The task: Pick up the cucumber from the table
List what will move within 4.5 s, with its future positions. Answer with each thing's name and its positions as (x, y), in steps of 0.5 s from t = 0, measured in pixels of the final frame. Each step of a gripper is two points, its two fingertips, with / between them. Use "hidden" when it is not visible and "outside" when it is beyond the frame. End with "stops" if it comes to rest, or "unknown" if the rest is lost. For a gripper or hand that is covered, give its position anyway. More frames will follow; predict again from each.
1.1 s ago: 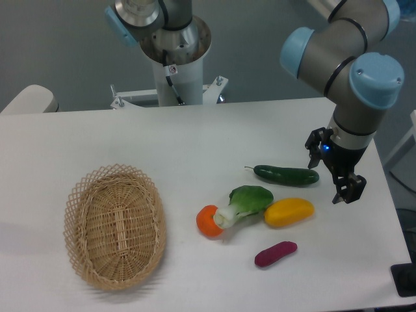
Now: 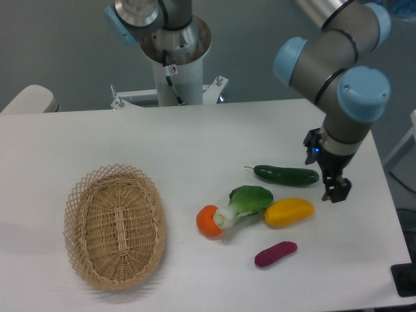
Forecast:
dark green cucumber: (286, 175) (286, 175) (286, 175) (286, 175) (286, 175) (286, 175) (290, 173) (274, 181) (243, 195) (227, 202)
gripper: (327, 196)/(311, 163) (318, 193)/(308, 161) (306, 186)/(300, 155) (291, 186)/(285, 158) (288, 188)/(282, 160) (288, 180)/(287, 171) (294, 178)/(292, 174) (285, 179)/(283, 174) (244, 198)/(241, 193) (227, 205)/(224, 200)

